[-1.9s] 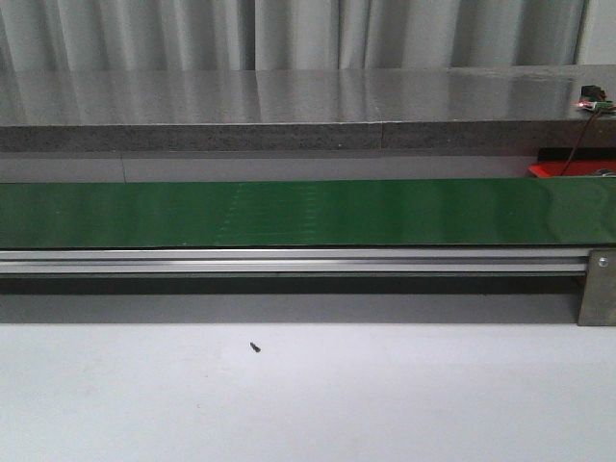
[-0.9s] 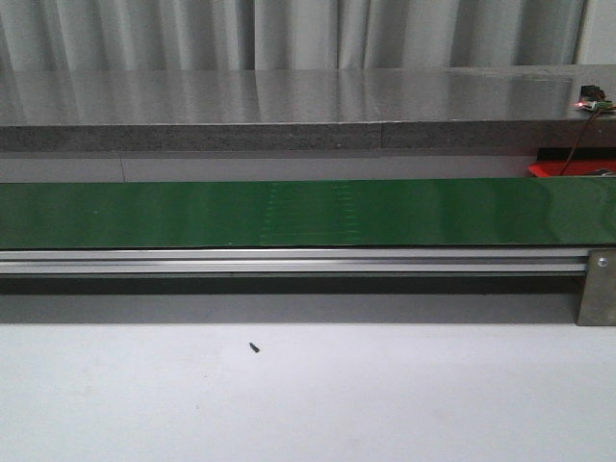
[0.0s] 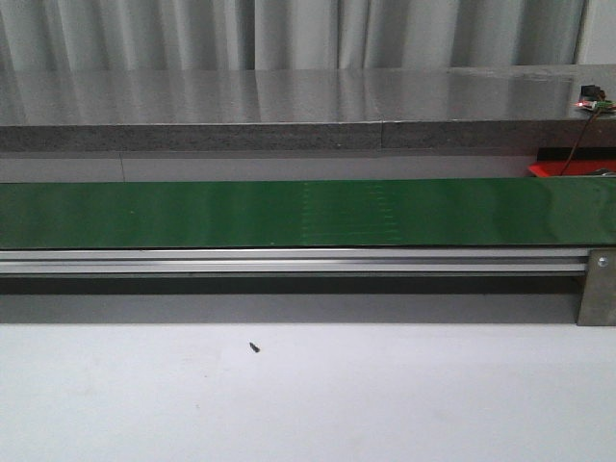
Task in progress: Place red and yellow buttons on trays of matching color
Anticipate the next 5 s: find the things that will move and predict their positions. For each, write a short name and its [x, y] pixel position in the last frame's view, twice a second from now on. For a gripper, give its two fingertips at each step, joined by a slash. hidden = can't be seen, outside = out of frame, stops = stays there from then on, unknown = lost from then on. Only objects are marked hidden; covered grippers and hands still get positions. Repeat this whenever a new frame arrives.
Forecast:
yellow push button: hidden hidden hidden hidden [18, 191] [39, 191] [61, 191] [82, 191] [106, 190] [130, 190] [155, 190]

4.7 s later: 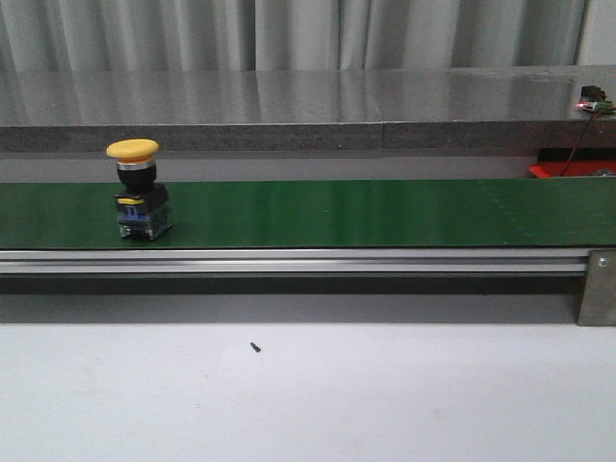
yellow push button: [140, 190] [165, 190] [190, 190] [212, 189] [232, 189] [248, 188] [296, 137] [339, 87] hidden hidden hidden
yellow push button: hidden hidden [1, 192] [6, 188] [15, 185] [29, 184] [49, 184] [69, 184] [88, 183] [110, 183] [135, 183]
robot's right gripper: outside outside [571, 33]/outside [349, 114]/[409, 106] [236, 163]/[292, 151] [221, 170]/[266, 159] [235, 131]/[270, 125] [412, 46]/[447, 45] outside outside outside

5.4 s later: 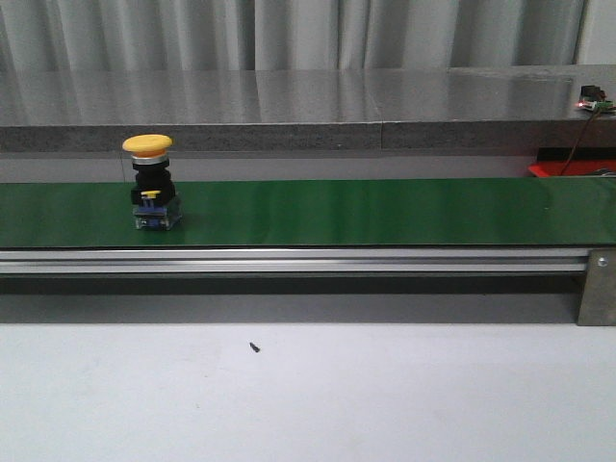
yellow push button: [153, 183] [176, 182] [201, 182] [224, 182] [244, 182] [262, 182] [283, 181] [307, 152] [368, 117] [537, 91] hidden
robot's right gripper: outside outside outside [584, 130]/outside [432, 117]/[490, 115] [302, 143]/[353, 134] [256, 158]/[303, 152] [262, 168]/[292, 164] [337, 105]/[369, 105] [576, 70]/[614, 74] outside

